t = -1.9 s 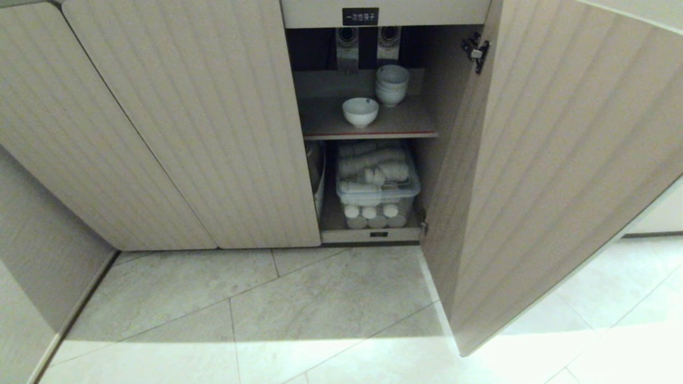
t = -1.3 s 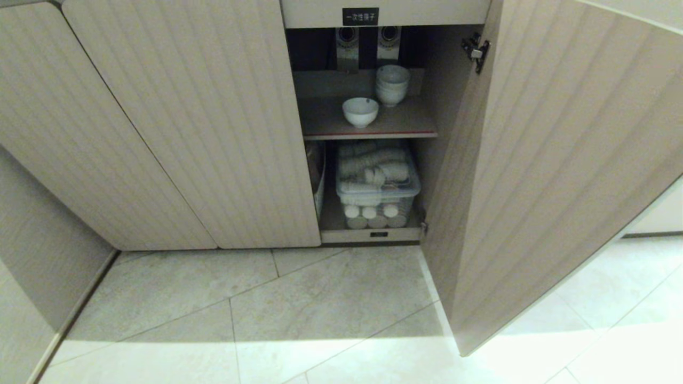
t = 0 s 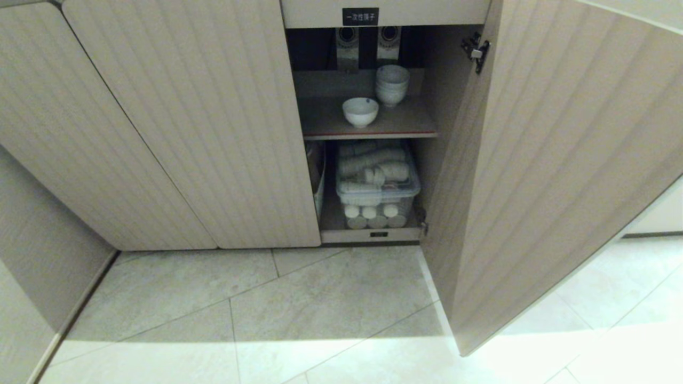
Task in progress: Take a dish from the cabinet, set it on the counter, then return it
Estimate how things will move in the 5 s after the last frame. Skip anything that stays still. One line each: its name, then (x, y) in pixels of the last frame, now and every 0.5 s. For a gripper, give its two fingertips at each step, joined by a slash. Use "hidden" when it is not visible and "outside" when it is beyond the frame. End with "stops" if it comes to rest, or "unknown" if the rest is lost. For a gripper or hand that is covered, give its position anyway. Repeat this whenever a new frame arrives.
white bowl: (361, 112) (369, 112) (400, 112) (431, 112) (443, 112) stops

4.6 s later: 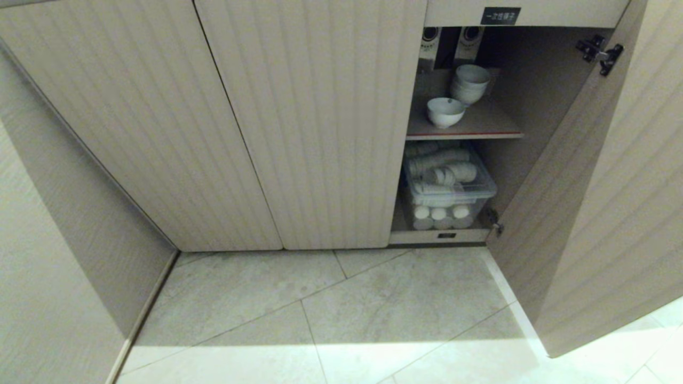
white bowl: (446, 112) (446, 112) (446, 112) (451, 121) (462, 139) (475, 162) (494, 186) (506, 203) stops

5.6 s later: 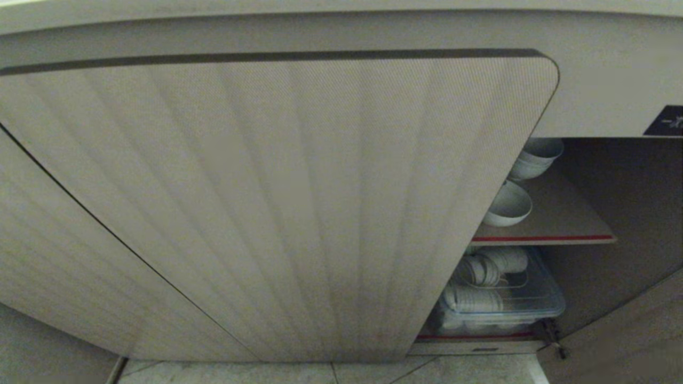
robot's right gripper: outside outside outside (650, 323)/(653, 323) (628, 317)/(630, 317) (611, 292)/(613, 292) (591, 259)/(592, 259) (573, 239)/(575, 240) (557, 231)/(559, 231) (537, 230)/(539, 230) (540, 223)/(542, 223)

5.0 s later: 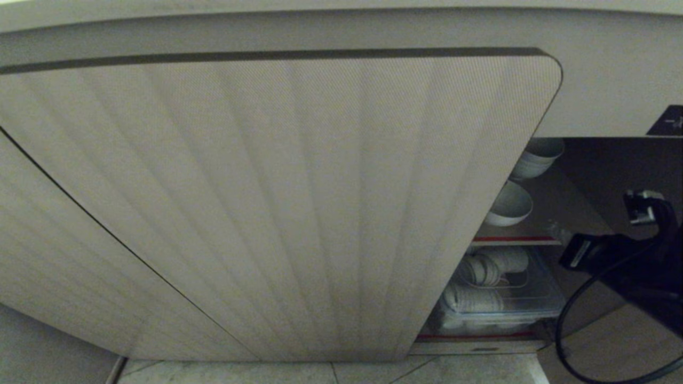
robot's right gripper: (540, 223)/(542, 223) (538, 214)/(540, 215) (539, 207)/(540, 208) (536, 207)/(538, 207) (534, 208)/(535, 208) (530, 205)/(540, 207) (522, 196)/(552, 200) (516, 191)/(556, 192) (508, 193)/(550, 194) (501, 191)/(543, 194) (497, 185)/(538, 190)

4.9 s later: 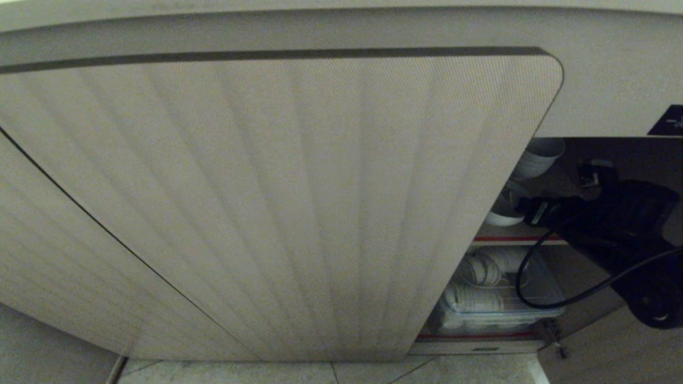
robot's right gripper: (497, 186)/(538, 190) (494, 179)/(534, 185) (490, 180)/(529, 186) (487, 186)/(526, 193) (485, 192)/(524, 199) (485, 187)/(523, 195) (484, 185)/(523, 192) (484, 187)/(523, 195) (484, 185)/(522, 193) (483, 186)/(522, 195) (483, 192)/(522, 201)

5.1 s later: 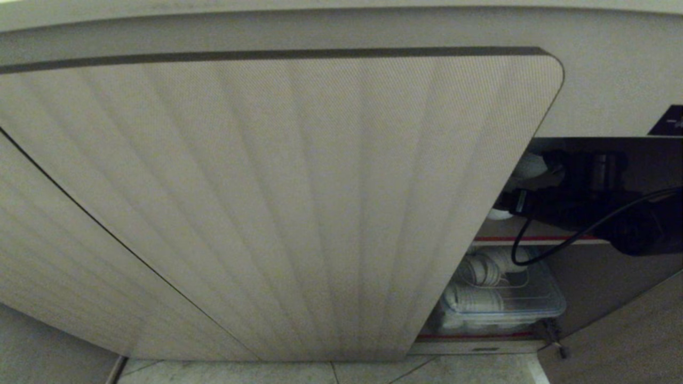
robot's right gripper: (483, 193)/(522, 201) (483, 192)/(522, 200) (483, 189)/(521, 198) (482, 195)/(521, 204) (484, 203)/(524, 209) (485, 210)/(525, 216) (485, 209)/(525, 215) (483, 203)/(523, 209) (480, 198)/(520, 204) (480, 196)/(518, 202) (494, 198)/(505, 200)

